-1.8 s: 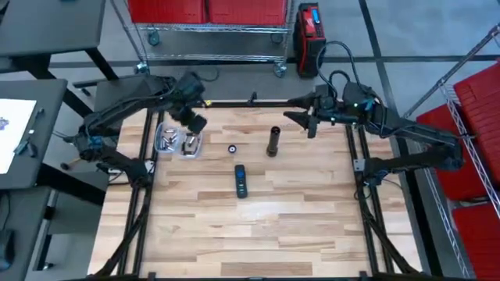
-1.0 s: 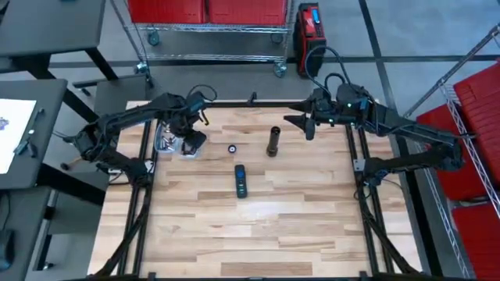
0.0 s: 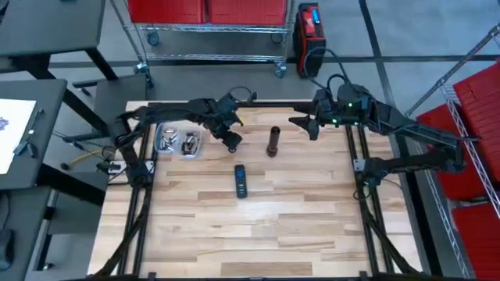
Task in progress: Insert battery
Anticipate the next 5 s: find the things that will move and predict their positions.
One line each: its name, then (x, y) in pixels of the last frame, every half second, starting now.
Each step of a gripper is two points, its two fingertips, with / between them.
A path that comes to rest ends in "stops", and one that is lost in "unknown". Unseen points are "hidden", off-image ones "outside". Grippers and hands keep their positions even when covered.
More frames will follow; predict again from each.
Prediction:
small black flashlight cap: (232, 149) hidden hidden hidden (242, 123) (247, 120) (252, 118) (253, 117) (254, 117) stops
left gripper: (227, 146)/(237, 140) (227, 150)/(238, 144) (228, 151)/(237, 145) (228, 150)/(236, 145) (236, 133)/(241, 127) (245, 123)/(248, 116) (250, 121)/(252, 113) (251, 120)/(254, 112) (252, 120)/(255, 112) stops
right gripper: (288, 119)/(293, 108) (288, 122)/(294, 110) (289, 123)/(294, 111) (289, 123)/(294, 112) (287, 120)/(292, 109) (268, 123)/(273, 106) (253, 125)/(257, 105) (251, 124)/(254, 105) (251, 124)/(254, 106) (251, 124)/(254, 109) (251, 123)/(255, 110)

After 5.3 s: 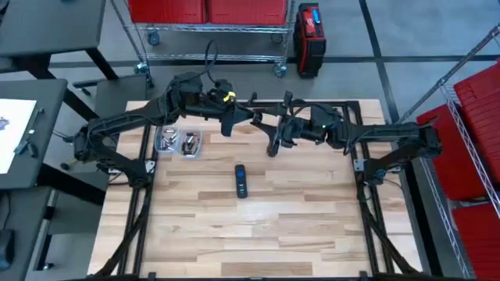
small black flashlight cap: (258, 117) (253, 123) (225, 138) hidden hidden hidden hidden (224, 170) stops
left gripper: (255, 119)/(257, 112) (214, 116)/(215, 112) (190, 117)/(190, 112) (186, 120)/(185, 114) (185, 123)/(184, 116) (185, 123)/(184, 116) (185, 123)/(184, 116) (186, 122)/(184, 116) (195, 120)/(193, 112) (204, 139)/(209, 131) (211, 163)/(224, 158)
right gripper: (251, 123)/(255, 111) (247, 129)/(249, 117) (220, 143)/(223, 133) (218, 158)/(223, 151) (221, 170)/(229, 164) (221, 173)/(230, 167) (220, 173)/(230, 167) (217, 159)/(229, 155) (242, 118)/(250, 106) (280, 100)/(285, 84) (301, 112)/(307, 98)

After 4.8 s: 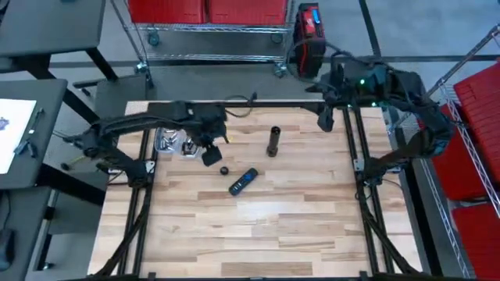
left gripper: (208, 158)/(220, 152) (215, 169)/(229, 166) (216, 172)/(230, 173) (217, 171)/(232, 173) (217, 170)/(233, 169) (218, 170)/(234, 168) (218, 171)/(231, 169) stops
right gripper: (301, 106)/(305, 90) (302, 121)/(309, 110) (301, 128)/(307, 118) stops

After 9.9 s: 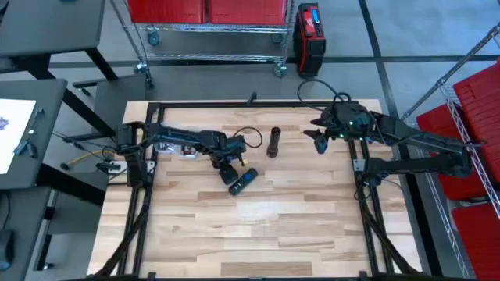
small black flashlight cap: hidden hidden hidden hidden hidden hidden hidden hidden (251, 128) (259, 131) (262, 140)
black flashlight body: (273, 142) (273, 142) (273, 142) (273, 142) (273, 141) (273, 141) (276, 142) (285, 145) (291, 151) stops
left gripper: (221, 173)/(230, 169) (223, 162)/(231, 157) (222, 148)/(229, 143) (212, 129)/(218, 124) (211, 128)/(216, 122) (209, 127)/(215, 121) (215, 125)/(221, 119) (233, 124)/(237, 117) (249, 131)/(253, 125) (257, 135)/(261, 128) (261, 144)/(265, 137)
right gripper: (303, 132)/(310, 122) (303, 135)/(309, 124) (299, 140)/(305, 128) (288, 149)/(293, 137) (278, 149)/(283, 139) (269, 150)/(273, 140) (268, 150)/(273, 142) (280, 150)/(286, 143) (288, 155)/(295, 148) stops

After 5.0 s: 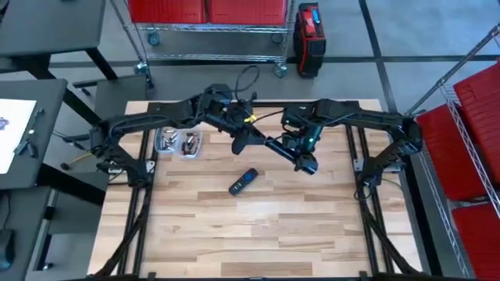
small black flashlight cap: (262, 140) (264, 140) (263, 142) (262, 144) (261, 146) (260, 149) (259, 151) (259, 154) (259, 153) (258, 148) (260, 131)
black flashlight body: (291, 155) (291, 155) (291, 155) (290, 156) (289, 160) (287, 166) (286, 173) (288, 175) (287, 173) (285, 168) (284, 155)
left gripper: (261, 144)/(265, 137) (261, 144)/(265, 137) (261, 145)/(265, 138) (260, 148)/(264, 141) (258, 150)/(264, 143) (257, 153)/(263, 145) (255, 156)/(262, 148) (256, 159)/(263, 150) (257, 157)/(263, 149) (256, 152)/(262, 145) (239, 133)/(245, 128)
right gripper: (289, 158)/(295, 151) (289, 158)/(295, 151) (288, 159)/(295, 151) (288, 160)/(294, 152) (287, 164)/(293, 156) (285, 170)/(291, 162) (284, 176)/(290, 169) (285, 178)/(291, 170) (284, 176)/(290, 168) (282, 172)/(289, 164) (282, 158)/(289, 151)

